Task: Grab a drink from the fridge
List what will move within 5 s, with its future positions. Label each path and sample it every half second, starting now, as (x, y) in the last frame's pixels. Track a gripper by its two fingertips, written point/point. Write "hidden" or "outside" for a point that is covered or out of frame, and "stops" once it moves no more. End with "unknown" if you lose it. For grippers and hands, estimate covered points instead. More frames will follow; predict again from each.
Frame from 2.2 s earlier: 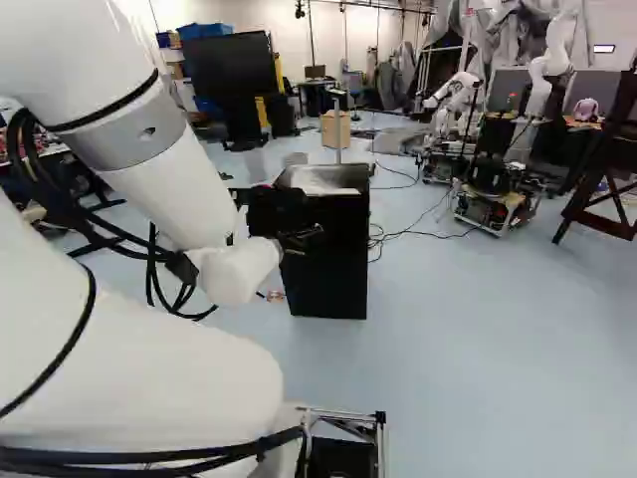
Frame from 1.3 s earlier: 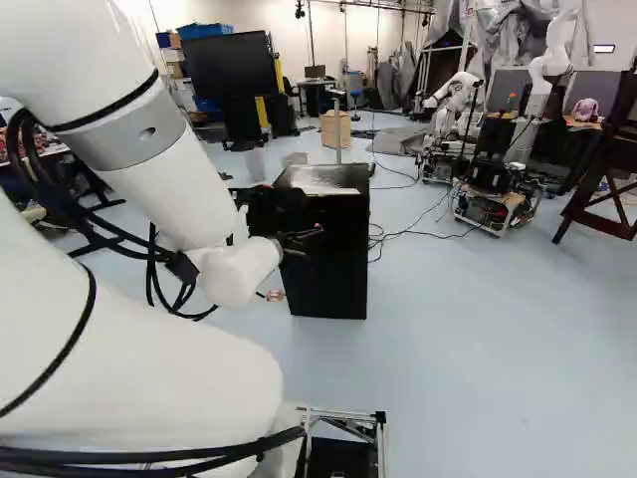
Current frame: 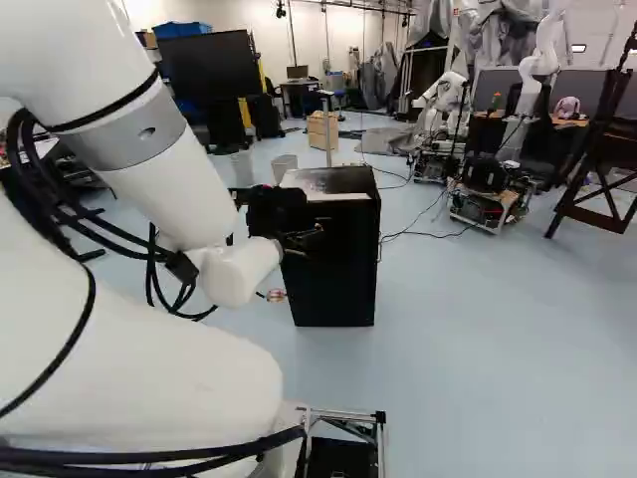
black fridge door: (331, 262) (336, 264) (343, 265) (352, 266) stops
gripper: (320, 227)/(267, 224) (320, 227)/(267, 224) (320, 227)/(267, 224) (320, 227)/(267, 224) (319, 227)/(266, 224) (317, 227)/(265, 224) (314, 229)/(265, 223) (310, 230)/(266, 221) (308, 228)/(267, 219) stops

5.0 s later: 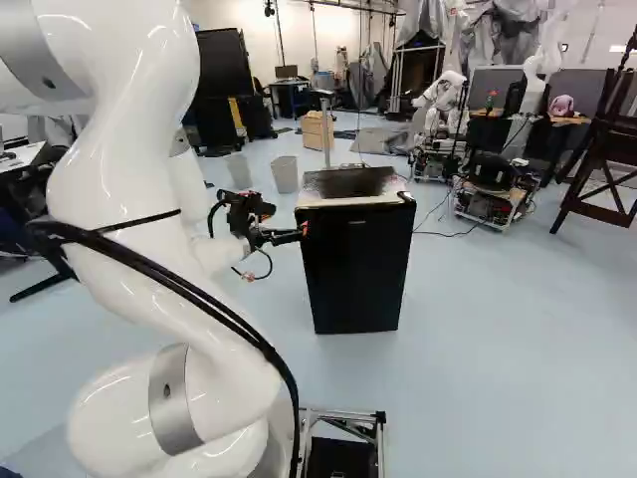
gripper: (307, 224)/(271, 212) (301, 222)/(269, 209) (301, 220)/(271, 206) (303, 225)/(275, 210) (304, 230)/(278, 215) (306, 233)/(281, 217) (309, 232)/(284, 215) (313, 230)/(288, 214) (316, 229)/(292, 212) (318, 228)/(296, 211) (318, 228)/(298, 210)

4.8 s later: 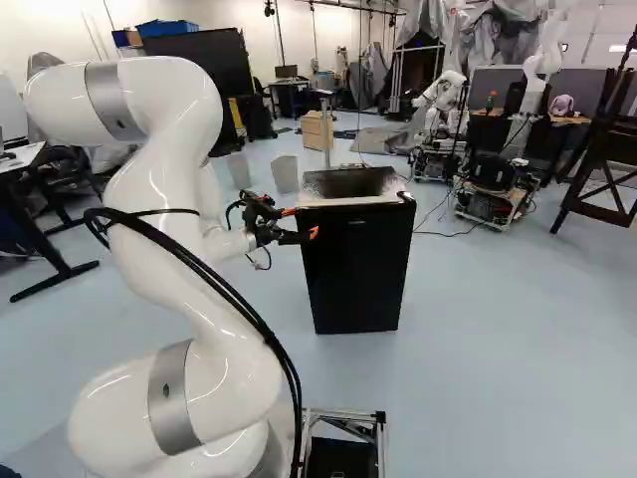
black fridge door: (356, 266) (356, 266) (356, 266) (356, 266) (356, 266) (356, 268) (356, 271) (355, 274) (357, 276) stops
gripper: (318, 228)/(298, 210) (318, 228)/(298, 210) (318, 228)/(298, 210) (320, 229)/(299, 210) (320, 230)/(300, 210) (320, 231)/(300, 211) (321, 232)/(301, 212) (321, 233)/(302, 213) (323, 237)/(303, 217) (324, 243)/(304, 222) (325, 249)/(306, 227)

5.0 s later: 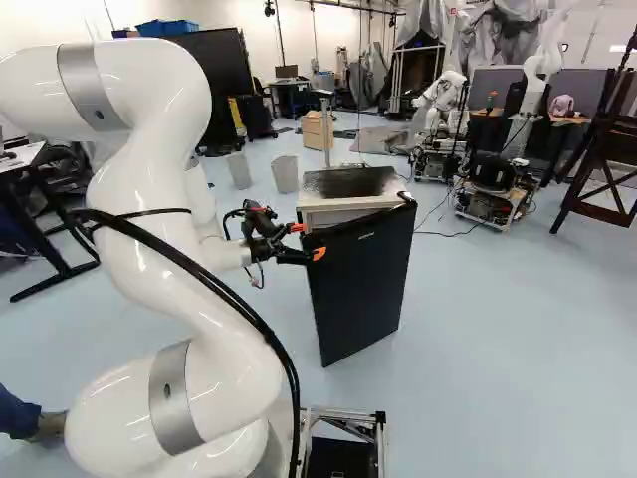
black fridge door: (358, 281) (358, 282) (358, 282) (359, 282) (360, 285) (363, 288) (367, 292) (373, 296) (379, 299) (386, 302) (393, 305)
gripper: (325, 249)/(306, 227) (327, 254)/(309, 230) (329, 257)/(312, 233) (331, 261)/(313, 236) (335, 267)/(316, 241) (340, 275)/(320, 246) (348, 285)/(330, 254) (357, 294)/(344, 260) (369, 304)/(360, 266) (382, 315)/(376, 272) (395, 325)/(394, 278)

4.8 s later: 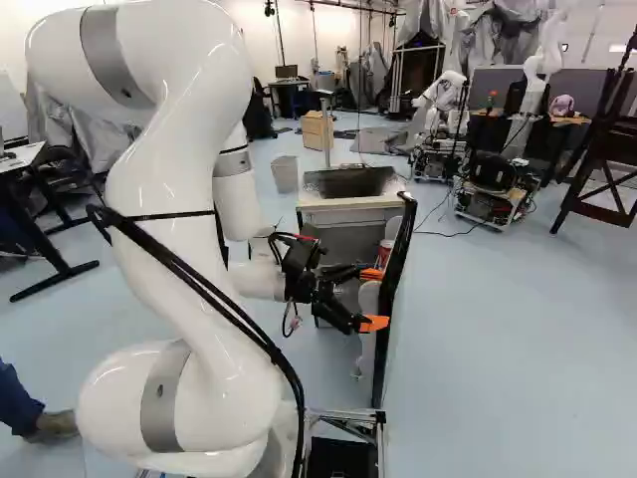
black fridge door: (390, 304) (398, 307) (409, 308) (419, 310) (420, 310) (422, 310) (425, 310) (429, 310) stops
gripper: (389, 322)/(386, 276) (403, 331)/(405, 282) (417, 338)/(425, 286) (431, 344)/(442, 290) (433, 339)/(445, 286) (436, 334)/(449, 283) (440, 328)/(455, 279) (444, 322)/(461, 274) (446, 319)/(463, 272) (444, 325)/(459, 275) (441, 322)/(439, 273)

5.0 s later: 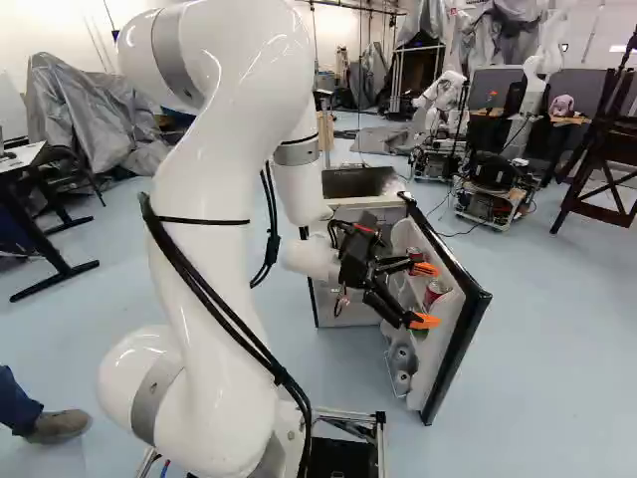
gripper: (441, 322)/(439, 273) (428, 302)/(409, 263) (404, 281)/(375, 253) (383, 265)/(349, 244) (364, 260)/(326, 248) (357, 260)/(318, 251) (360, 261)/(321, 251) (368, 261)/(333, 248) (381, 264)/(352, 245) (392, 266)/(370, 242) (397, 267)/(380, 239)

